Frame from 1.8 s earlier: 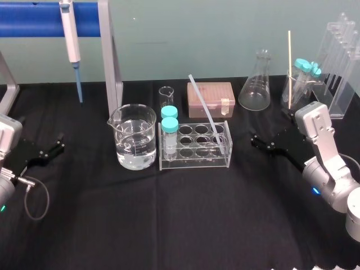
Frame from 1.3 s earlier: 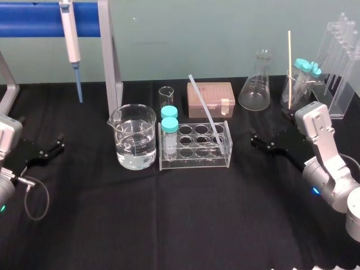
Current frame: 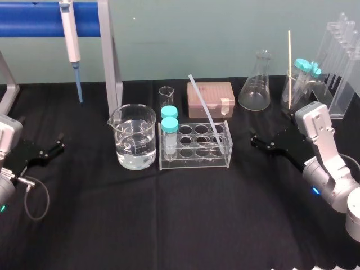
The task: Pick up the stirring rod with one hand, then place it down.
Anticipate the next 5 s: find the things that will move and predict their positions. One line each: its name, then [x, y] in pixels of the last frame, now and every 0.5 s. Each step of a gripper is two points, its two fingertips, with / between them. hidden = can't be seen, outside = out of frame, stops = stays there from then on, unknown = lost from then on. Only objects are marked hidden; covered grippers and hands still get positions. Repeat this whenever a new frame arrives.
robot's right gripper: [251, 128]/[281, 111] [251, 128]/[281, 111] [251, 118]/[282, 100] [239, 104]/[267, 85] [216, 99]/[241, 79] [202, 101]/[223, 82] [194, 100]/[212, 82] [188, 103]/[205, 86] [187, 104]/[203, 87] stops

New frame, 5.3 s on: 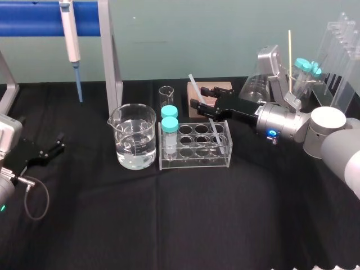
translucent white stirring rod: [208, 115] [209, 114] [209, 105] [210, 91] [221, 84] [234, 92] [240, 97] [241, 99] stops
robot's right gripper: [190, 101]/[199, 91] [195, 97]/[197, 95] [195, 95]/[197, 93] [197, 76]/[199, 75] [207, 62]/[210, 59] [225, 75]/[228, 73] [233, 83]/[236, 81] stops

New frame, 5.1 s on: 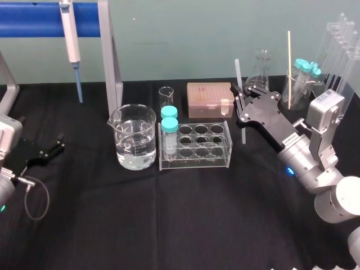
translucent white stirring rod: [241, 101] [241, 101] [241, 101] [241, 101] [241, 102] [240, 101] [237, 96] [232, 90] [224, 91] [217, 93] [209, 94]
robot's right gripper: [232, 83]/[235, 81] [232, 83]/[235, 81] [232, 83]/[235, 81] [232, 83]/[235, 81] [232, 83]/[235, 81] [230, 85]/[232, 83] [228, 80]/[230, 78] [222, 75]/[224, 72] [211, 76]/[213, 73] [203, 77]/[205, 74] [197, 80]/[199, 78]

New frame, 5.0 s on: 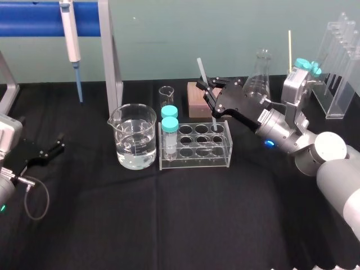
translucent white stirring rod: [209, 94] [207, 99] [207, 100] [207, 100] [207, 105] [206, 115] stops
robot's right gripper: [197, 80]/[199, 78] [196, 85]/[197, 83] [196, 86]/[198, 84] [196, 86]/[198, 84] [193, 87]/[198, 81] [188, 92]/[202, 76] [185, 93]/[205, 71] [191, 74]/[214, 54] [206, 68]/[233, 58] [208, 97]/[236, 90] [206, 114]/[235, 108]

